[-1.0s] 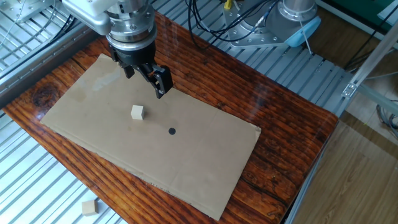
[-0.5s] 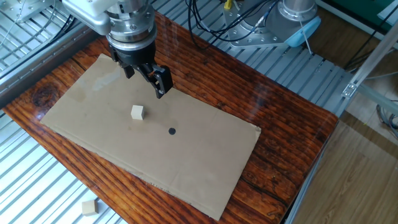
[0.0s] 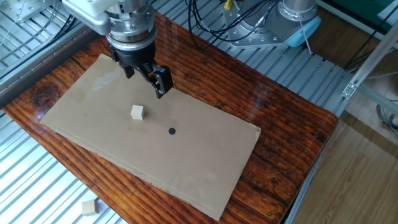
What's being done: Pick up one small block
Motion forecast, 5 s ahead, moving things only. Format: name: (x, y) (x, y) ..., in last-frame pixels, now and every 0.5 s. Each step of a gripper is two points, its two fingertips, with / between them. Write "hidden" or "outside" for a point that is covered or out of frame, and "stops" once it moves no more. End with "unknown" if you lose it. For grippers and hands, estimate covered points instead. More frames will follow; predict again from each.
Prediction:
gripper: (159, 93)/(132, 75) (137, 92)/(137, 92) (121, 98)/(120, 98) (123, 90)/(122, 90) (143, 75)/(127, 67) (156, 85)/(123, 78) (148, 98)/(116, 95) (143, 107)/(113, 104) (144, 114)/(116, 111) (142, 112)/(116, 109) (139, 123)/(128, 122)

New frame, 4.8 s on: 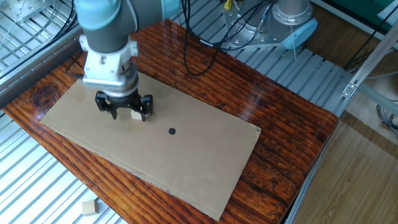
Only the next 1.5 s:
small wooden cube: (137, 113) (140, 108) (142, 106) (144, 106)
gripper: (142, 117)/(116, 115) (135, 121)/(135, 121) (143, 111)/(143, 111) (150, 111)/(150, 111)

